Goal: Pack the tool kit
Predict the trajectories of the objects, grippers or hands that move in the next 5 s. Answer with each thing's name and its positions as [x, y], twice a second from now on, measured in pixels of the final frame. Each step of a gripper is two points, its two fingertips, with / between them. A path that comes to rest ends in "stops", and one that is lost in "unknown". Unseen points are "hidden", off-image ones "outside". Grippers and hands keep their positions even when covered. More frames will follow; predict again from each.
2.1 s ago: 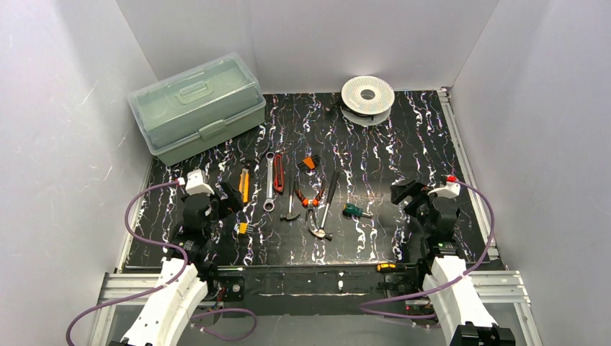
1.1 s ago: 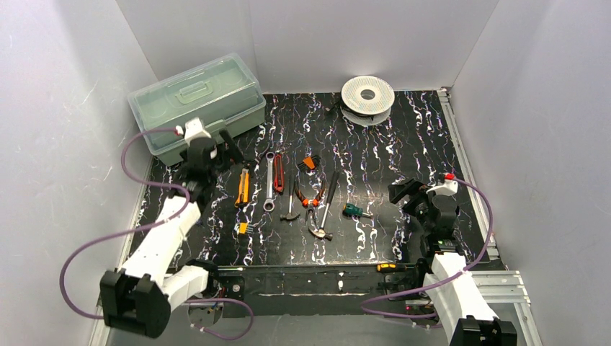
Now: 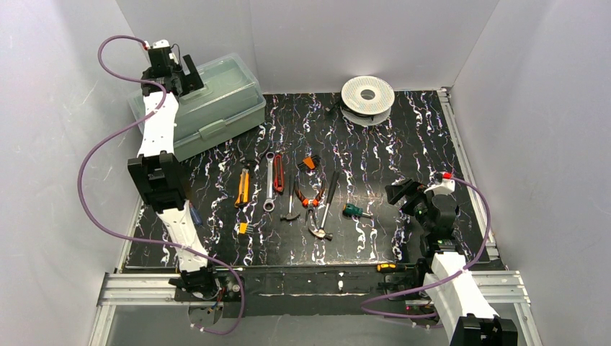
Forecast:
translucent green toolbox: [197, 109] [199, 110] [216, 123] [227, 129] [229, 130] [229, 130] [229, 130] [229, 130] [226, 131] [226, 139] [239, 148]
yellow-orange handled pliers: [244, 183] [244, 183] [255, 183] [268, 184] [270, 185] [270, 185] [270, 185] [270, 185] [270, 185] [270, 186] [279, 185]
silver ring wrench: [269, 182] [269, 182] [273, 184] [276, 185] [278, 185] [278, 185] [278, 185] [278, 185] [278, 185] [279, 186] [289, 190]
red utility knife: [279, 173] [279, 173] [283, 175] [288, 176] [289, 177] [289, 177] [289, 177] [289, 177] [289, 177] [290, 178] [300, 181]
small dark hammer: [290, 201] [290, 201] [291, 201] [292, 201] [292, 202] [292, 202] [292, 202] [292, 202] [292, 202] [293, 202] [302, 204]
robot's left gripper: [173, 92]/[198, 83] [180, 94]/[203, 85] [202, 116]/[224, 102] [214, 108]/[238, 96] [188, 122]/[217, 112] [172, 141]/[198, 126] [179, 133]/[200, 116] [193, 119]/[211, 104] [195, 111]/[211, 95] [198, 118]/[212, 104] [202, 143]/[220, 131]
robot's right gripper: [388, 185]/[406, 193] [385, 186]/[403, 193] [385, 184]/[403, 191] [385, 185]/[403, 192] [382, 185]/[399, 192] [354, 177]/[374, 181] [316, 154]/[337, 154] [272, 130]/[292, 131] [247, 134]/[267, 136] [234, 146]/[254, 147] [238, 172]/[259, 170]

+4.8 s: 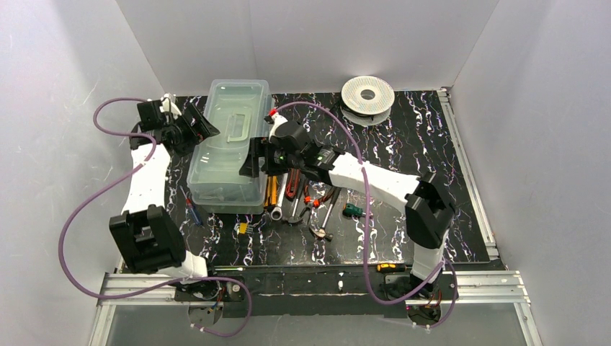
translucent green toolbox: [231, 148] [259, 149] [285, 152] stops
yellow-orange handled pliers: [271, 186] [297, 183] [327, 180] stops
silver ring wrench: [283, 189] [304, 192] [327, 195] stops
red utility knife: [293, 181] [315, 183] [338, 185] [343, 185] [343, 185] [342, 185] stops
small dark hammer: [296, 204] [316, 206] [342, 209] stops
orange and black pliers: [312, 203] [332, 205] [356, 207] [362, 207] [362, 207] [361, 207] [361, 190] [375, 155] [376, 151] stops
large claw hammer: [329, 210] [347, 213] [372, 214] [378, 214] [378, 214] [371, 210] [366, 191] [368, 170] stops
stubby green screwdriver: [356, 211] [364, 215] [377, 225] [384, 230] [383, 230] [379, 226] [375, 201] [377, 174] hidden hidden hidden
robot's left gripper: [203, 144]/[221, 132] [228, 147]/[246, 138] [257, 158]/[275, 150] [254, 158]/[273, 150] [240, 158]/[259, 150] [228, 156]/[250, 150] [231, 162]/[252, 157] [231, 163]/[253, 159] [230, 164]/[253, 163] [245, 151]/[268, 161] [235, 147]/[262, 152]
robot's right gripper: [239, 173]/[260, 170] [267, 173]/[288, 171] [303, 167]/[324, 169] [339, 166]/[363, 170] [374, 214]/[398, 226] [355, 226]/[379, 237] [358, 197]/[376, 206] [371, 153]/[390, 167] [369, 164]/[393, 174] [351, 198]/[374, 201] [333, 194]/[350, 196]

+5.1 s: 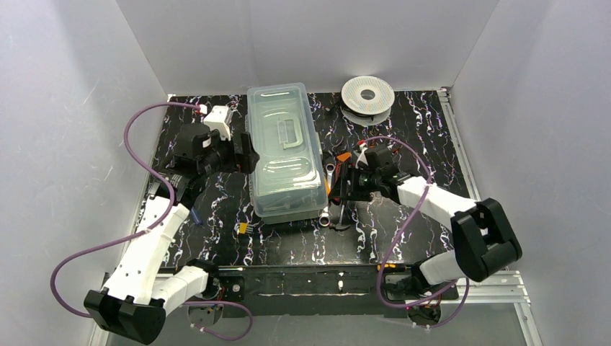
translucent green toolbox: [285, 154] [285, 154] [285, 154] [285, 154] [284, 154] [275, 156] [270, 157] stops
red utility knife: [338, 183] [339, 183] [352, 171] stops
small dark hammer: [343, 209] [343, 209] [363, 204] stops
large claw hammer: [367, 170] [367, 170] [382, 169] stops
robot's left gripper: [232, 151]/[259, 156] [230, 158]/[258, 162] [230, 158]/[257, 163] [230, 144]/[258, 147] [231, 137]/[256, 133] [237, 135]/[259, 128] [240, 148]/[262, 142] [240, 153]/[260, 148] stops
robot's right gripper: [328, 196]/[344, 198] [322, 201]/[331, 204] [346, 187]/[354, 191] [346, 168]/[364, 175] [313, 163]/[326, 166] [331, 144]/[340, 152] [320, 145]/[322, 157] [304, 146]/[305, 159] stops

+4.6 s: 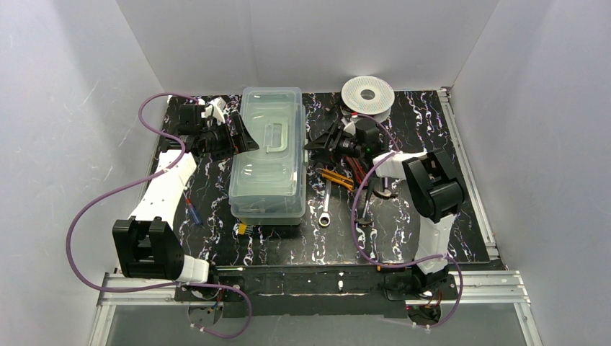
robot's left gripper: [240, 153]/[260, 148] [240, 153]/[260, 148] [240, 152]/[259, 147] [240, 152]/[259, 146] [241, 151]/[260, 146] [243, 147]/[253, 143] [240, 147]/[250, 143] stops

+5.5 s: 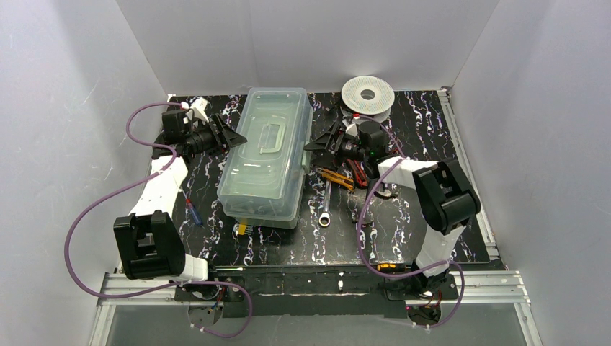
translucent green toolbox: [266, 160] [266, 160] [266, 160] [265, 160] [267, 161] [273, 163] stops
robot's left gripper: [239, 147]/[247, 143] [239, 147]/[247, 143] [239, 147]/[247, 143] [238, 147]/[246, 143] [239, 148]/[248, 144] [243, 148]/[255, 146] [249, 150]/[260, 150] stops
robot's right gripper: [304, 147]/[311, 162] [309, 152]/[316, 166] [309, 153]/[314, 168] [303, 148]/[305, 163] [303, 150]/[306, 165] [307, 154]/[311, 169] [317, 154]/[321, 168] [330, 158]/[337, 171] [319, 174]/[319, 174] [318, 165]/[318, 165] [346, 163]/[346, 163]

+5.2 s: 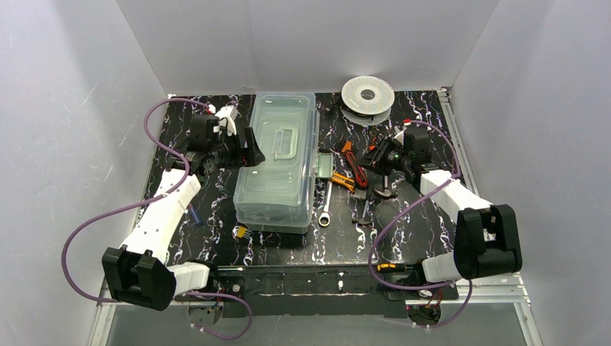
translucent green toolbox: [277, 163] [277, 163] [277, 163] [277, 163] [277, 163] [278, 163] [271, 161] [263, 155] [258, 151] stops
robot's left gripper: [243, 159]/[265, 158] [252, 146]/[280, 150] [268, 150]/[296, 161] [273, 147]/[297, 157] [272, 143]/[296, 152] [272, 148]/[295, 159] [273, 147]/[283, 153] [259, 135]/[266, 140] [233, 129]/[248, 134] [228, 131]/[250, 130] [228, 132]/[251, 129]

